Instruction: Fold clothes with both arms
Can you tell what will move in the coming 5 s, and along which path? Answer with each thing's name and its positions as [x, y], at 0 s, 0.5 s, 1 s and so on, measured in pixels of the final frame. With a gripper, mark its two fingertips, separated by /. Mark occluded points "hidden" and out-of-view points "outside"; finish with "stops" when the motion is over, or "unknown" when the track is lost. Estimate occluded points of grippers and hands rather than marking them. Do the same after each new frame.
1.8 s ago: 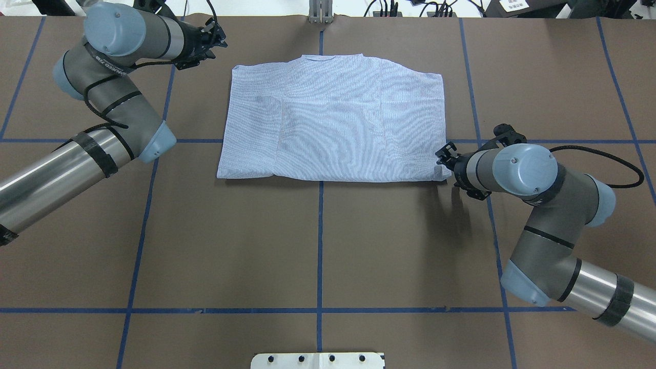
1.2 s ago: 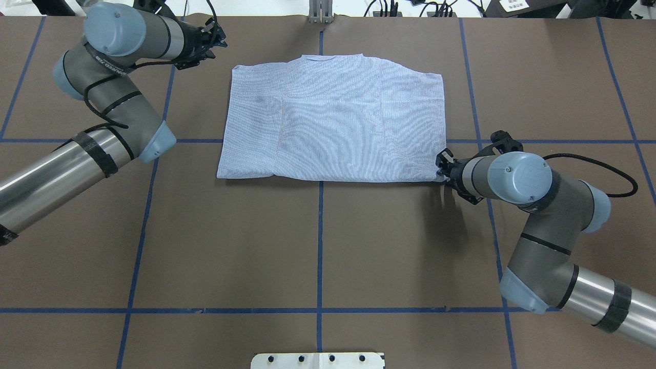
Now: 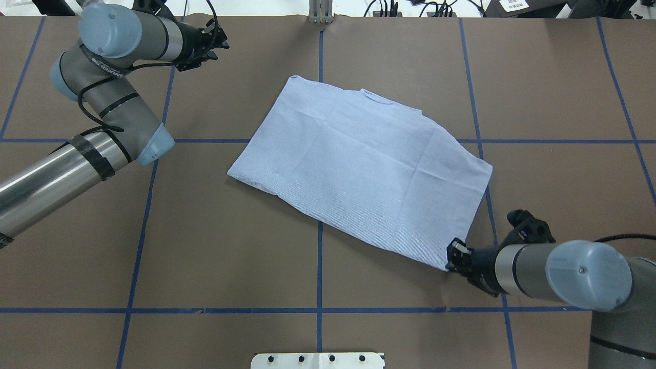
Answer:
light blue striped shirt: [364, 167] [383, 221] [385, 228] [385, 228] [385, 228] [385, 228] [385, 228] [381, 226] [363, 217] [319, 187] [304, 169]
robot's left gripper: [217, 56]/[228, 46] [226, 58]/[237, 48] [217, 76]/[229, 64] [214, 137]/[231, 122] [230, 185]/[244, 167] [235, 202]/[249, 185] [242, 208]/[257, 192] [249, 201]/[254, 196] [236, 160]/[236, 160] [229, 87]/[229, 87] [234, 58]/[235, 57]
robot's right gripper: [450, 261]/[450, 261] [446, 340]/[446, 341] [437, 339]/[456, 355] [445, 229]/[474, 264] [451, 154]/[478, 186] [450, 144]/[477, 174] [452, 144]/[479, 174] [452, 144]/[479, 175] [452, 144]/[478, 174] [451, 143]/[478, 173] [436, 150]/[463, 179]

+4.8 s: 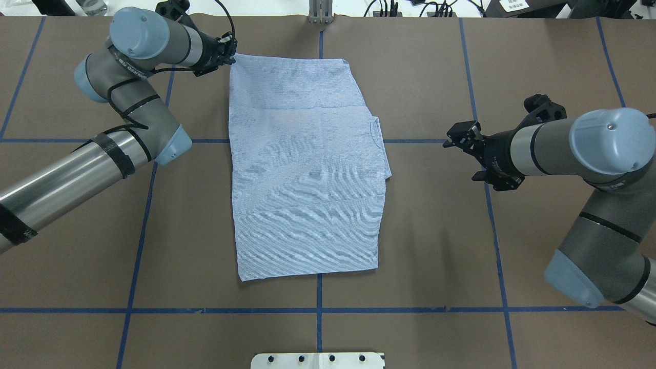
robot's left gripper: [233, 62]/[233, 62] [226, 65]/[240, 54] [208, 85]/[224, 71] [206, 86]/[223, 72] [206, 86]/[223, 72] [206, 86]/[223, 72] [207, 87]/[224, 72] [207, 87]/[224, 72] [207, 87]/[224, 71] [207, 88]/[223, 73] [223, 139]/[238, 121]
robot's right gripper: [446, 145]/[472, 175] [415, 178]/[443, 206] [380, 227]/[406, 258] [366, 247]/[392, 278] [363, 232]/[385, 265] [357, 229]/[377, 262] [357, 230]/[377, 262] [358, 235]/[377, 265] [362, 245]/[369, 257] [363, 250]/[364, 251] [366, 252]/[367, 254]

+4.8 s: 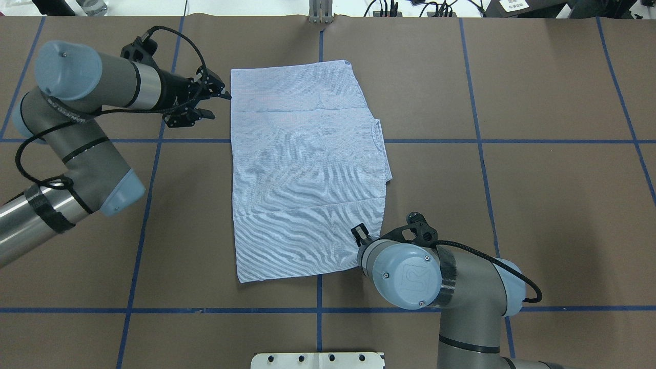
light blue striped shirt: [305, 172] [306, 177] [306, 179] [306, 179] [306, 179] [306, 179] [306, 181] [305, 174] [303, 151] [301, 142] [301, 134]
robot's left gripper: [215, 117]/[231, 99] [231, 190]/[245, 171] [230, 246]/[244, 227] [229, 277]/[242, 258] [231, 290]/[243, 273] [234, 289]/[244, 276] [242, 282]/[242, 282] [238, 277]/[238, 277] [232, 186]/[232, 186] [234, 128]/[234, 128] [231, 98]/[232, 98]
robot's right gripper: [365, 250]/[366, 252] [365, 258]/[366, 259] [364, 259]/[365, 261] [362, 259]/[363, 261] [362, 259]/[363, 261] [363, 260]/[364, 262] [363, 260]/[364, 261] [366, 245]/[367, 247] [374, 179]/[374, 181] [363, 121]/[364, 123] [348, 85]/[349, 87]

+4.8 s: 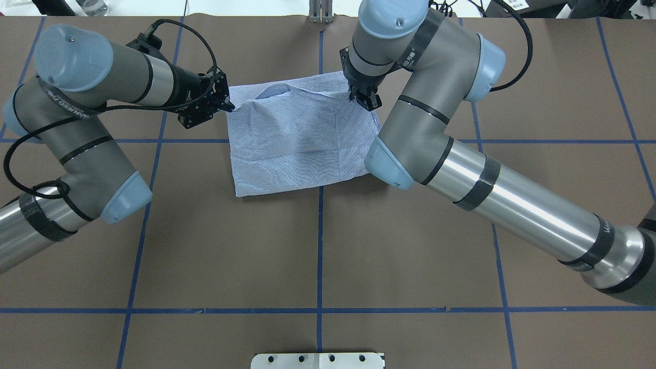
robot's left gripper: [232, 107]/[232, 107] [230, 86]/[230, 86] [234, 82]/[235, 81] [216, 58]/[224, 48] [193, 57]/[208, 42] [136, 64]/[154, 59] [54, 52]/[73, 56] outside outside outside outside
robot's right gripper: [352, 94]/[353, 96] [345, 79]/[346, 80] [344, 78]/[345, 81] [347, 48]/[360, 70] [366, 31]/[389, 61] [437, 45]/[466, 68] [536, 49]/[571, 62] [635, 75]/outside outside outside outside

